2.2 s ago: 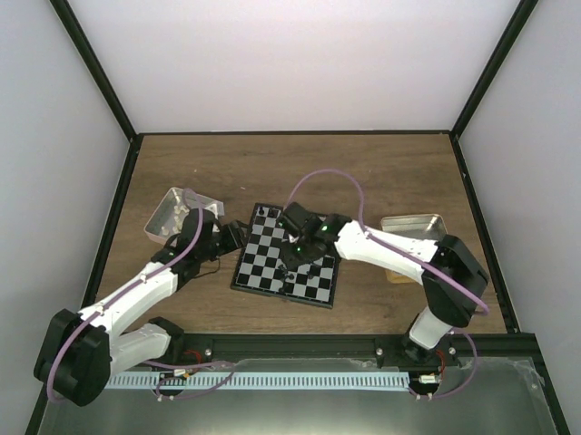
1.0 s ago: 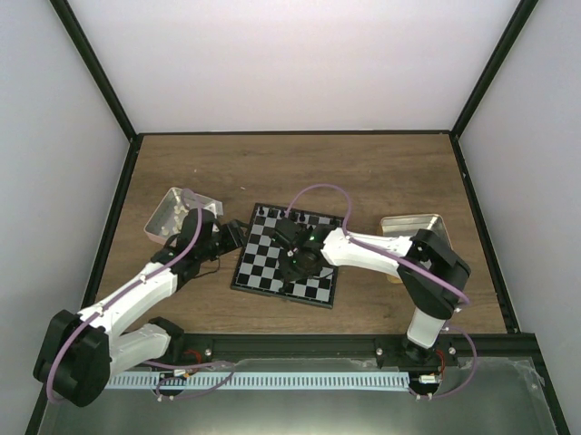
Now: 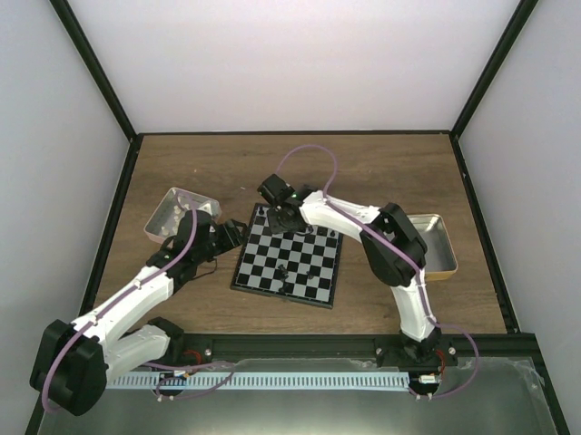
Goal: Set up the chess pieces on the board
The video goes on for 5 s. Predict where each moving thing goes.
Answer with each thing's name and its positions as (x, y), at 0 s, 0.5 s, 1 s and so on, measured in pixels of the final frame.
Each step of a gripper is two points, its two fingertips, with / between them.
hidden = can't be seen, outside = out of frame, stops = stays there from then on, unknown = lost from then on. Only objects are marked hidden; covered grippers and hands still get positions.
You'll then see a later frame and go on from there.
black chess pawn: (310, 275) (310, 275) (310, 275) hidden hidden hidden hidden (282, 213) (281, 215) (278, 217) (263, 216)
left gripper: (247, 238)/(247, 225) (248, 238)/(247, 225) (248, 238)/(247, 225) (250, 238)/(249, 225) (251, 238)/(250, 226) (252, 237)/(252, 226) (256, 235)/(255, 225) (272, 221)/(271, 215) (281, 217)/(280, 212) (279, 218)/(278, 215) (265, 218)/(263, 213)
right gripper: (284, 230)/(289, 228) (286, 227)/(291, 226) (282, 223)/(289, 222) (296, 254)/(304, 253) (308, 278)/(315, 276) (307, 279)/(313, 276) (302, 276)/(307, 274) (289, 236)/(293, 233) (281, 220)/(284, 215) (277, 224)/(282, 215) (276, 232)/(292, 229)

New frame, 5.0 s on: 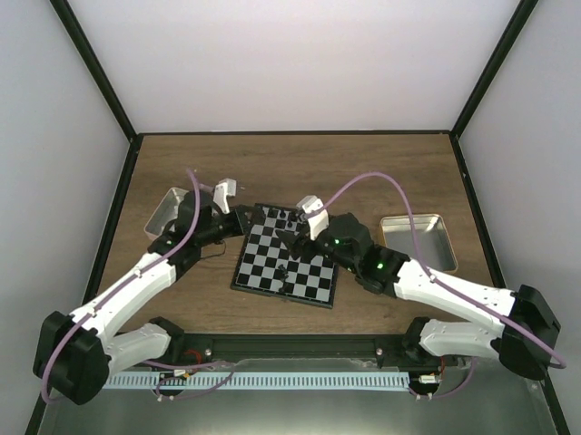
black chess pawn: (281, 269) (281, 269) (281, 269) (281, 269) hidden hidden hidden hidden hidden (283, 233) (283, 234)
left gripper: (264, 217)/(262, 213) (267, 228)/(266, 224) (269, 229)/(268, 225) (271, 227)/(268, 222) (262, 226)/(258, 216) (248, 223)/(244, 206) (242, 223)/(238, 203) (242, 225)/(238, 206) (245, 229)/(242, 211) (262, 240)/(262, 225) (277, 241)/(275, 231)
right gripper: (276, 233)/(292, 230) (294, 236)/(308, 234) (302, 237)/(315, 235) (304, 237)/(316, 235) (296, 248)/(308, 246) (285, 265)/(294, 263) (280, 272)/(287, 270) (280, 272)/(285, 269) (278, 268)/(282, 266) (278, 246)/(281, 243) (283, 234)/(285, 229)

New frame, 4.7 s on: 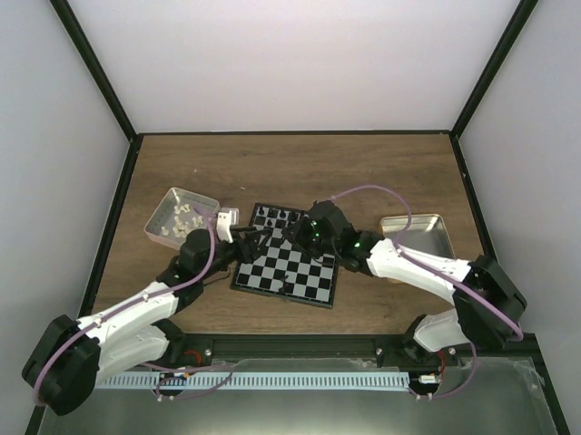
black chess pawn: (283, 233) (282, 235) (281, 233) (280, 232) hidden hidden hidden (332, 233) (332, 233) (332, 233) hidden
left gripper: (269, 242)/(271, 229) (284, 240)/(278, 233) (283, 237)/(280, 232) (285, 231)/(283, 228) (300, 224)/(298, 219) (319, 223)/(316, 220) (326, 225)/(322, 223) (332, 228)/(328, 226) (327, 220)/(322, 217) (318, 209)/(312, 205) (269, 207)/(271, 186)
right gripper: (283, 235)/(285, 230) (282, 233)/(284, 228) (282, 234)/(283, 227) (295, 236)/(292, 220) (335, 225)/(332, 211) (368, 235)/(374, 217) (369, 238)/(377, 220) (369, 240)/(377, 222) (362, 240)/(367, 222) (351, 239)/(353, 220) (305, 263)/(309, 246)

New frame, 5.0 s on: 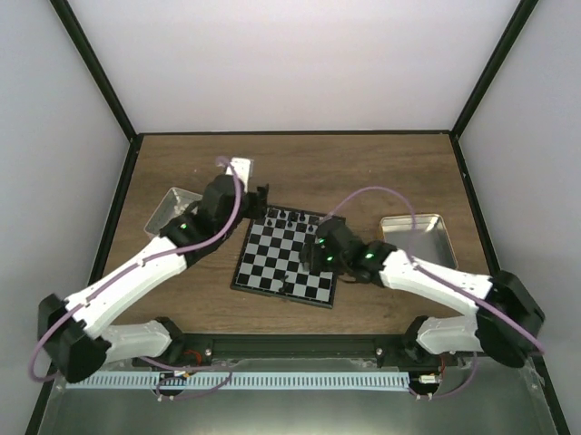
black chess piece: (282, 289) hidden hidden hidden hidden hidden (301, 244) (299, 236) (295, 232) (282, 216) hidden
left gripper: (266, 207)/(268, 185) (235, 198)/(229, 173) (230, 199)/(222, 174) (232, 200)/(224, 175) (235, 201)/(228, 176) (245, 206)/(242, 183) (282, 226)/(285, 215) (299, 238)/(296, 230) (297, 233)/(296, 228) (285, 217)/(283, 213) (301, 217)/(298, 213)
right gripper: (302, 265)/(306, 248) (275, 297)/(286, 294) (277, 296)/(286, 293) (278, 295)/(285, 293) (282, 296)/(287, 294) (288, 290)/(293, 288) (300, 249)/(304, 246) (298, 241)/(302, 237) (296, 244)/(304, 237) (300, 248)/(313, 247) (336, 250)/(339, 235)

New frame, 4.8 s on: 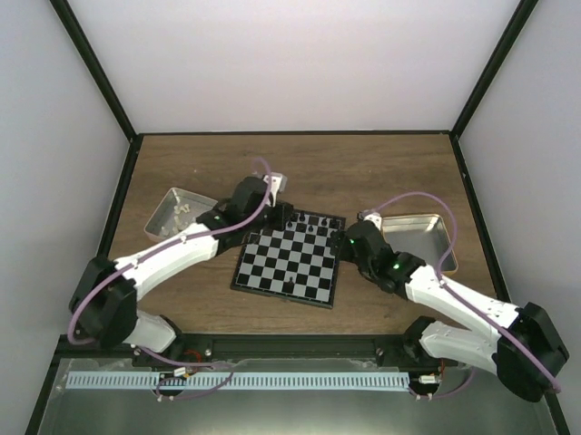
left gripper: (293, 216)/(291, 211) (316, 219)/(312, 217) (316, 221)/(312, 218) (316, 222)/(311, 219) (316, 222)/(311, 219) (317, 222)/(310, 219) (319, 219)/(311, 216) (285, 211)/(286, 194) (251, 218)/(254, 194) (227, 237)/(230, 210) (224, 249)/(227, 224)
right gripper: (330, 249)/(334, 235) (347, 253)/(348, 237) (347, 253)/(347, 237) (347, 253)/(347, 237) (347, 253)/(347, 237) (346, 254)/(346, 237) (344, 254)/(344, 237) (327, 256)/(329, 237) (305, 267)/(309, 250) (286, 279)/(295, 272) (286, 283)/(296, 279)

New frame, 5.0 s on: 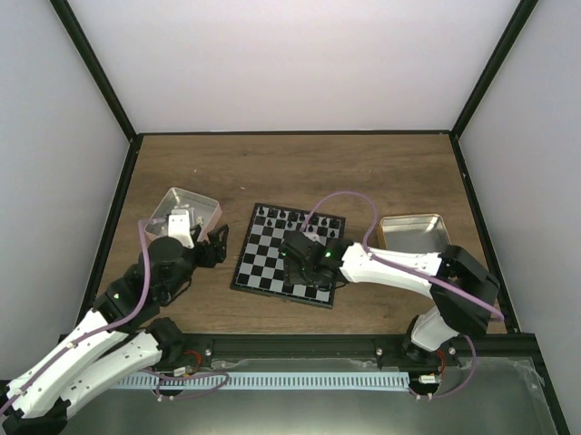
left gripper: (223, 250)/(227, 225) (230, 254)/(232, 229) (232, 253)/(235, 229) (234, 252)/(237, 229) (253, 248)/(256, 231) (273, 238)/(276, 228) (282, 233)/(283, 226) (280, 238)/(281, 231) (281, 238)/(282, 233) (276, 235)/(277, 230) (259, 235)/(258, 230)
right gripper: (286, 284)/(296, 279) (285, 289)/(295, 285) (287, 285)/(293, 282) (288, 285)/(292, 282) (289, 279)/(293, 276) (279, 257)/(282, 253) (275, 246)/(278, 242) (277, 246)/(279, 242) (278, 247)/(281, 241) (274, 252)/(290, 238) (297, 251)/(313, 247)

